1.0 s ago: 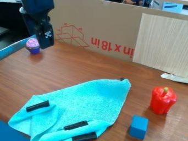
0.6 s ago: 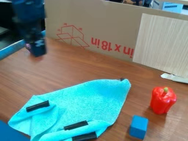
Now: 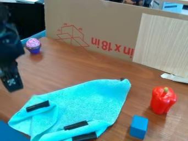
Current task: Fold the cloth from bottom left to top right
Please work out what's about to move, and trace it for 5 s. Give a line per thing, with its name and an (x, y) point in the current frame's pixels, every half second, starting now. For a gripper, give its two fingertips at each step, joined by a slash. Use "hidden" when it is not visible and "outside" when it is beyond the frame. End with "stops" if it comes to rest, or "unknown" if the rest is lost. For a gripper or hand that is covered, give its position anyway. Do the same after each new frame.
turquoise cloth with black tape: (75, 109) (75, 109) (75, 109) (75, 109) (75, 109) (75, 109) (75, 109) (77, 108) (87, 103) (96, 101) (98, 101)
black robot gripper: (16, 90)/(5, 73) (21, 98)/(12, 80) (20, 108)/(13, 89) (18, 119)/(13, 99) (27, 121)/(25, 103) (35, 118)/(34, 105) (34, 113)/(33, 108) (47, 93)/(45, 90) (81, 72)/(77, 71) (102, 66)/(98, 66) (108, 61)/(102, 57)

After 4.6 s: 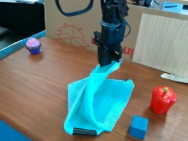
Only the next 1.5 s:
black robot gripper: (107, 65)/(103, 64) (109, 60)/(102, 55) (111, 55)/(101, 45) (113, 51)/(101, 37)

